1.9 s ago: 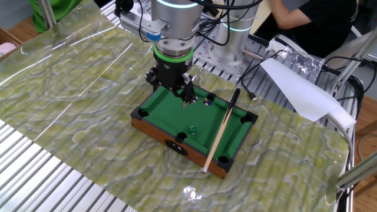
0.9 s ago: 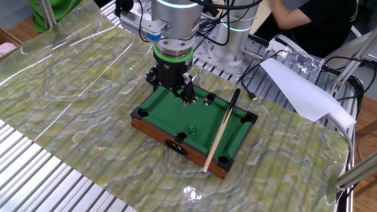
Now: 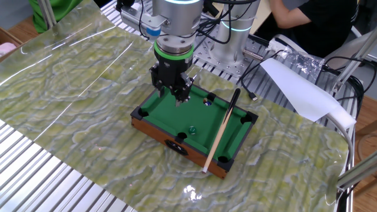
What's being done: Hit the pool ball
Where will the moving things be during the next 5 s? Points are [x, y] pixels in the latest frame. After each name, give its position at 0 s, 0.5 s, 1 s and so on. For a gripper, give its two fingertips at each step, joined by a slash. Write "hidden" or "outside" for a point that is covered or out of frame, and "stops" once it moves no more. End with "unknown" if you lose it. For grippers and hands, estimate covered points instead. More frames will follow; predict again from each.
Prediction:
gripper: [178, 105]/[161, 95] [170, 102]/[168, 101] [169, 102]/[169, 102] [176, 101]/[176, 101] [191, 97]/[191, 97] [207, 90]/[207, 90] [217, 88]/[217, 88] [219, 89]/[219, 89] stops

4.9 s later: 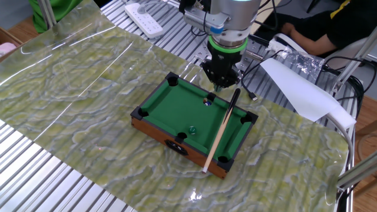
gripper: [219, 91]/[219, 91] [219, 90]/[219, 90] [219, 90]/[219, 90] [219, 90]/[219, 90] [219, 90]/[219, 90] [224, 91]/[224, 91] [235, 89]/[235, 89] [239, 88]/[239, 88] [240, 87]/[240, 87] [243, 89]/[237, 88] [245, 94]/[237, 92]

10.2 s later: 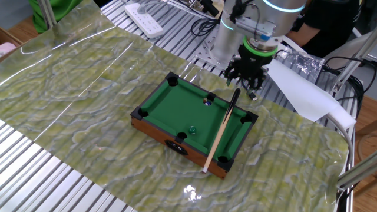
gripper: [249, 92]/[232, 85] [249, 98]/[232, 90] [245, 98]/[228, 91] [240, 98]/[229, 94] [241, 101]/[231, 96] [245, 102]/[229, 95] [246, 103]/[230, 96] [243, 104]/[232, 99] [241, 105]/[231, 100] [240, 105]/[230, 100] [238, 104]/[232, 102]

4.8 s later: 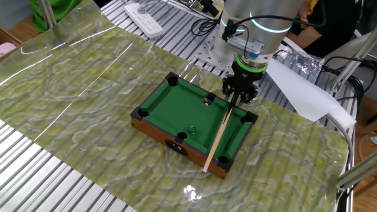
wooden pool cue with black handle: [221, 130] [220, 130] [220, 130] [220, 124] [219, 121] [220, 118] [225, 115] [232, 111] [232, 108] [228, 104] [226, 101]
gripper: [240, 105]/[230, 101] [237, 104]/[233, 102] [238, 103]/[233, 101] [239, 97]/[235, 95] [240, 95]/[236, 93] [242, 91]/[238, 89] [248, 89]/[244, 86] [258, 86]/[254, 84] [258, 82]/[254, 79] [259, 80]/[255, 76] [261, 78]/[257, 75]

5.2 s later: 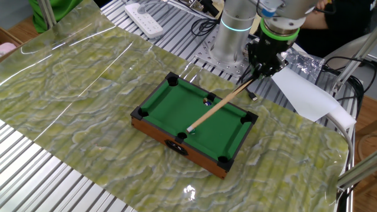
wooden pool cue with black handle: [226, 100] [226, 102] [227, 103] [226, 102] [226, 100] [226, 98] [239, 91] [244, 90] [243, 89] stops
gripper: [261, 77]/[258, 74] [262, 79]/[258, 75] [262, 77]/[258, 74] [262, 77]/[259, 74] [263, 78]/[259, 74] [267, 76]/[263, 72] [283, 72]/[280, 68] [288, 71]/[285, 67] [288, 73]/[285, 69] stops

